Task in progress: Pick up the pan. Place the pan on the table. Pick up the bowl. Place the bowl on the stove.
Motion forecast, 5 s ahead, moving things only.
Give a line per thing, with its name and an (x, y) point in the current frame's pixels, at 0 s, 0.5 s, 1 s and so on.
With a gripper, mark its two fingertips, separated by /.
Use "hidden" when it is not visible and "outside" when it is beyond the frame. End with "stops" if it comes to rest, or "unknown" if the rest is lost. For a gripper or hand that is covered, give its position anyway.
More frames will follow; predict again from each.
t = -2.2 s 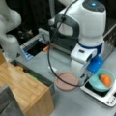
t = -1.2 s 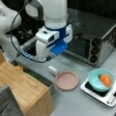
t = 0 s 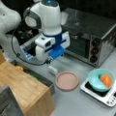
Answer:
pink pan with white handle: (65, 80) (65, 80) (65, 80) (65, 80) (65, 80) (65, 80) (65, 80) (64, 81) (63, 76) (65, 70) (65, 66)
gripper: (50, 63)/(60, 56) (45, 68)/(56, 61) (44, 70)/(55, 63) (46, 73)/(57, 66) (48, 75)/(58, 68) (47, 76)/(58, 69) (51, 73)/(54, 71) (52, 73)/(54, 71) (51, 67)/(54, 65) (51, 61)/(54, 59) (50, 55)/(53, 53)

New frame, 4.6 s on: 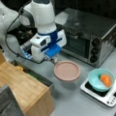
pink pan with white handle: (65, 69) (65, 65) (67, 67) (72, 69) (82, 84) (90, 97) (95, 107) (94, 113) (90, 114) (88, 114) (86, 114)
gripper: (51, 60)/(54, 58) (50, 55)/(53, 53) (51, 56)/(54, 55) (54, 59)/(57, 57) (61, 73)/(64, 70) (67, 85)/(69, 81) (72, 97)/(75, 94) (73, 103)/(75, 100) (70, 110)/(73, 107) (69, 112)/(71, 108) (68, 112)/(70, 108)

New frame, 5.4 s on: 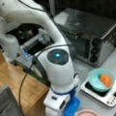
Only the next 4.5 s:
pink pan with white handle: (84, 114) (81, 114) (80, 114) stops
gripper: (66, 112)/(69, 109) (64, 112)/(66, 109) (63, 112)/(66, 109) (63, 113)/(66, 108) outside/(69, 104) (59, 114)/(69, 101) (59, 110)/(69, 96) (67, 102)/(76, 89) (74, 92)/(82, 79) (75, 80)/(84, 67)

